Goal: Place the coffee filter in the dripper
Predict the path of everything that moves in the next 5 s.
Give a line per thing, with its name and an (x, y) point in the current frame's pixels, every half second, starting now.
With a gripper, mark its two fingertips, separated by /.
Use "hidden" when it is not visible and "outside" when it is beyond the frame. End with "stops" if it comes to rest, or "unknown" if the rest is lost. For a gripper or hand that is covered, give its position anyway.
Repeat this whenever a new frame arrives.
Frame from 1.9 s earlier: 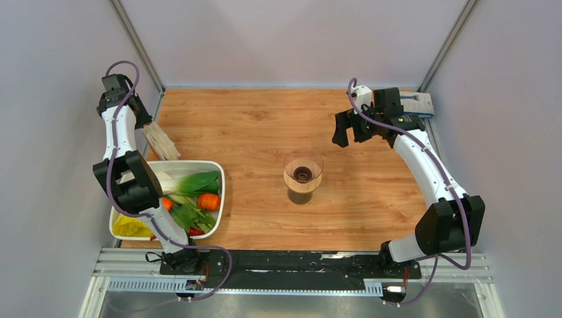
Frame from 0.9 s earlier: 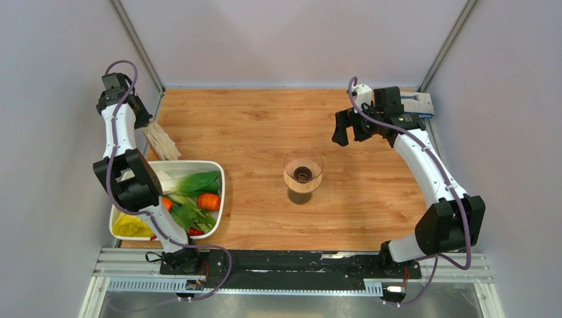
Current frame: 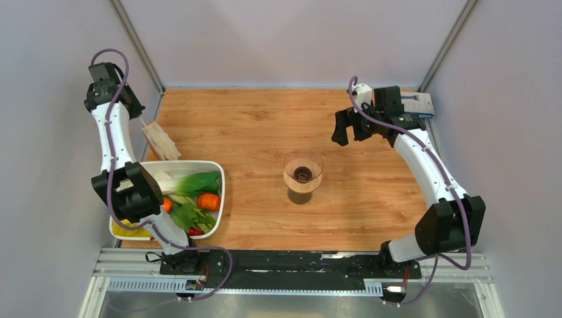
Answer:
white paper coffee filter: (155, 135) (145, 118) (191, 96) (268, 138) (290, 148) (305, 132) (324, 113) (326, 137) (322, 145) (320, 147) (308, 153)
robot's left gripper: (137, 115)/(137, 115) (129, 96)/(129, 96) (189, 78)/(189, 78) (280, 117)/(280, 117) (298, 127)/(298, 127) (290, 104)/(293, 117) (251, 94)/(253, 90) (287, 119)/(284, 117) (309, 144)/(307, 143) (312, 148)/(312, 148) (291, 149)/(291, 149)
robot's right gripper: (334, 138)/(354, 130) (332, 137)/(351, 128) (334, 132)/(350, 115) (312, 149)/(316, 122) (296, 160)/(297, 142) (297, 136)/(297, 136) (323, 108)/(323, 108) (323, 133)/(323, 133) (320, 142)/(320, 142) (314, 147)/(321, 139) (322, 170)/(336, 136)

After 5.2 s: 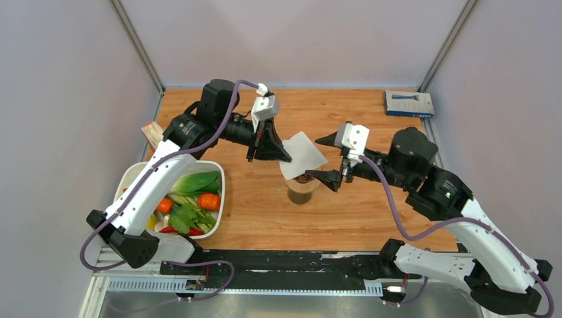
white paper coffee filter: (302, 156) (300, 162) (299, 175) (297, 187) (297, 187) stops
robot's left gripper: (292, 159)/(292, 159) (293, 164)/(292, 167) (274, 164)/(272, 177) (285, 173)/(283, 182) (286, 180)/(285, 182) (286, 181)/(286, 181) (289, 177)/(289, 177) (286, 167)/(285, 172) (276, 171)/(271, 184) (283, 178)/(281, 185) (283, 182)/(282, 183)
robot's right gripper: (306, 170)/(315, 142) (299, 165)/(299, 165) (303, 180)/(303, 180) (298, 188)/(298, 188) (298, 188)/(298, 188) stops

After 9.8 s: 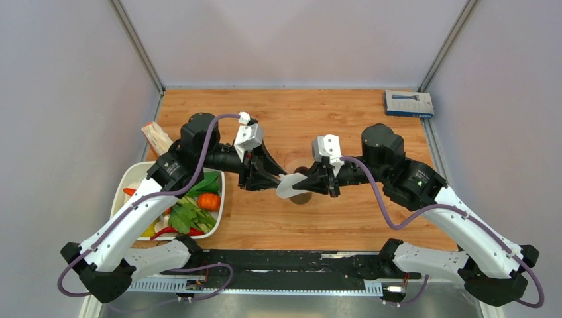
robot's left gripper: (287, 176)/(285, 186) (286, 185)/(286, 185) (282, 179)/(282, 179) (283, 180)/(281, 187) (283, 184)/(281, 194) (283, 177)/(282, 188) (287, 160)/(285, 173) (285, 164)/(284, 177) (285, 177)/(285, 186) (282, 185)/(282, 185) (279, 182)/(279, 182)
robot's right gripper: (293, 186)/(293, 186) (293, 186)/(293, 186) (299, 190)/(299, 188) (296, 189)/(296, 189) (296, 188)/(296, 188) (295, 190)/(295, 190) (293, 193)/(293, 193) (292, 194)/(292, 194) (295, 188)/(295, 188) (295, 192)/(295, 175) (296, 177)/(296, 177)

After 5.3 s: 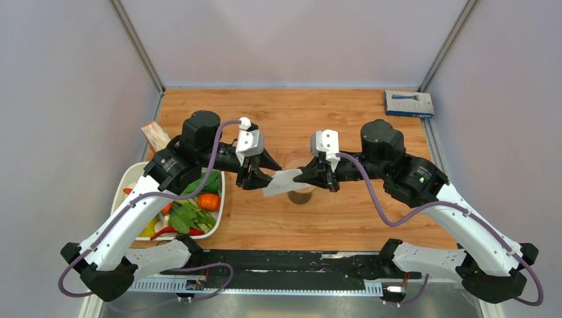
white paper coffee filter: (284, 182) (282, 182) (281, 181) (284, 175) (287, 170) (289, 166) (289, 165) (288, 163) (287, 165) (285, 167) (284, 169)
robot's left gripper: (282, 171)/(281, 185) (290, 168)/(289, 186) (295, 174)/(294, 184) (286, 170)/(287, 183) (285, 171)/(287, 175) (283, 169)/(285, 167) (281, 170)/(282, 166) (282, 167)/(283, 164) (282, 168)/(282, 168) (281, 168)/(281, 168) (276, 165)/(279, 168)
robot's right gripper: (294, 179)/(294, 179) (290, 180)/(290, 180) (288, 181)/(288, 181) (293, 179)/(293, 179) (297, 165)/(297, 165) (298, 165)/(298, 165) (300, 163)/(300, 163) (298, 161)/(298, 161) (299, 166)/(300, 162) (299, 170)/(300, 166) (298, 172)/(298, 172)

